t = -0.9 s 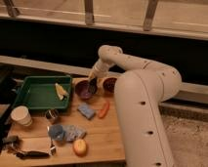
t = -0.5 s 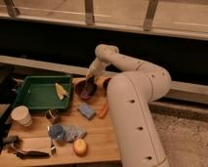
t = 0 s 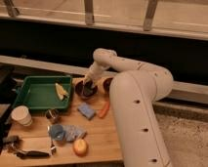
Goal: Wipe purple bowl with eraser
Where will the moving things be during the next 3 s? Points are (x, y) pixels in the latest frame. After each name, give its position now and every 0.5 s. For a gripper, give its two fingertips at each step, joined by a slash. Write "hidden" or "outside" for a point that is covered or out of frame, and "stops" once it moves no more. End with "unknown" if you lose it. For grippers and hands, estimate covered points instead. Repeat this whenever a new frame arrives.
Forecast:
robot's right gripper: (89, 84)/(90, 84) (93, 81)/(94, 82) (87, 81)/(88, 82) (90, 83)/(91, 84) (89, 80)/(90, 80) (87, 83)/(88, 84) (89, 83)/(90, 84)

